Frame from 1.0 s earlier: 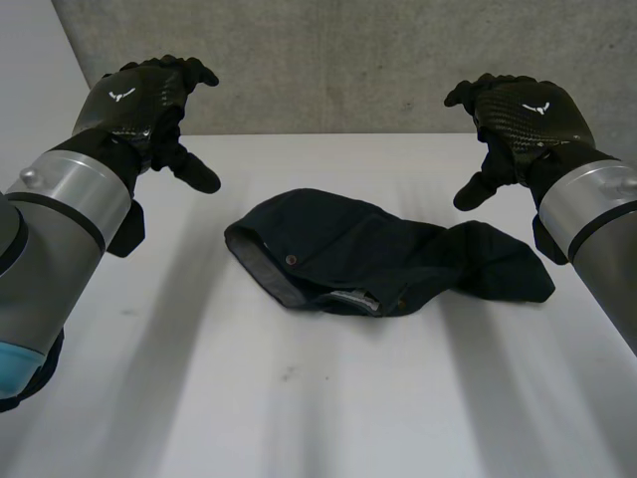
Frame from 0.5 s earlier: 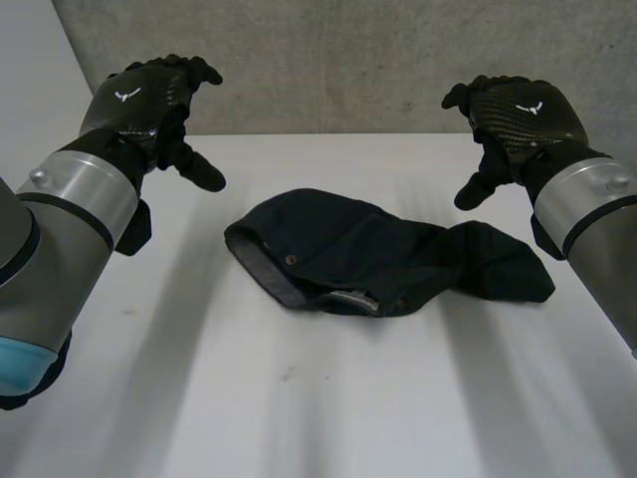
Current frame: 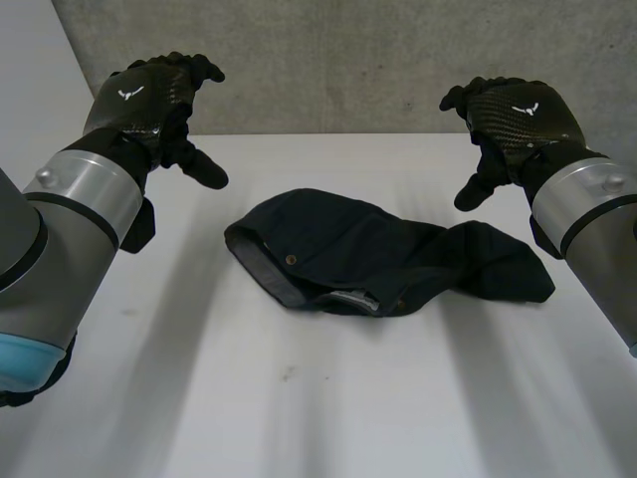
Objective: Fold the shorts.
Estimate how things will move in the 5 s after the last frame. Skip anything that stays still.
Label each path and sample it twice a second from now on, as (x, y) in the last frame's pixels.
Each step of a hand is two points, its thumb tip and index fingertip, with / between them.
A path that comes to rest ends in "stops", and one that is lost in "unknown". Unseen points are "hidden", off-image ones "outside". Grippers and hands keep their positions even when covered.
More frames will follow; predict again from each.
dark navy shorts: (376, 254) (376, 254) (382, 259) (396, 274) (408, 286) (409, 285) (415, 279) (428, 275) (410, 231) (367, 150) (355, 103)
left hand: (223, 183)/(222, 79) (226, 183)/(221, 62) (226, 184)/(221, 62) (225, 185)/(220, 64) (223, 187)/(218, 68) (226, 209)/(222, 97) (233, 218)/(230, 116) (256, 241)/(263, 182) (238, 183)/(252, 143) (189, 75)/(206, 25) outside
right hand: (460, 205)/(443, 108) (450, 219)/(421, 119) (418, 264)/(387, 174) (436, 266)/(407, 172) (372, 335)/(358, 214) (379, 396)/(360, 347) (403, 346)/(392, 323) (417, 274)/(401, 246) (447, 172)/(428, 137) (478, 85)/(460, 45) outside

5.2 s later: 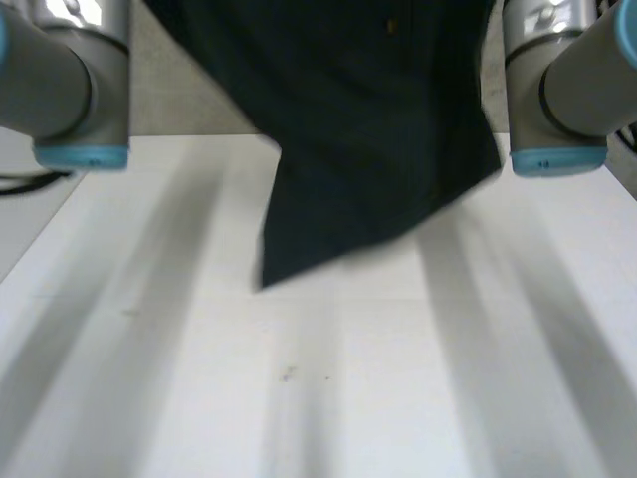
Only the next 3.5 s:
dark navy shorts: (350, 85) (327, 182) (337, 241) (353, 259) (364, 253) (373, 256) (396, 266) (339, 265)
left hand: outside (221, 285)/(235, 261) (240, 230)/(254, 202) (268, 178)/(282, 140) (296, 206)/(313, 141) (263, 267)/(278, 177) (247, 235)/(260, 143) (253, 202)/(263, 108)
right hand: outside (420, 279)/(400, 254) (441, 264)/(424, 240) (465, 243)/(451, 214) (474, 240)/(463, 184) (483, 312)/(468, 272) (491, 262)/(471, 231) (284, 284)/(258, 248)

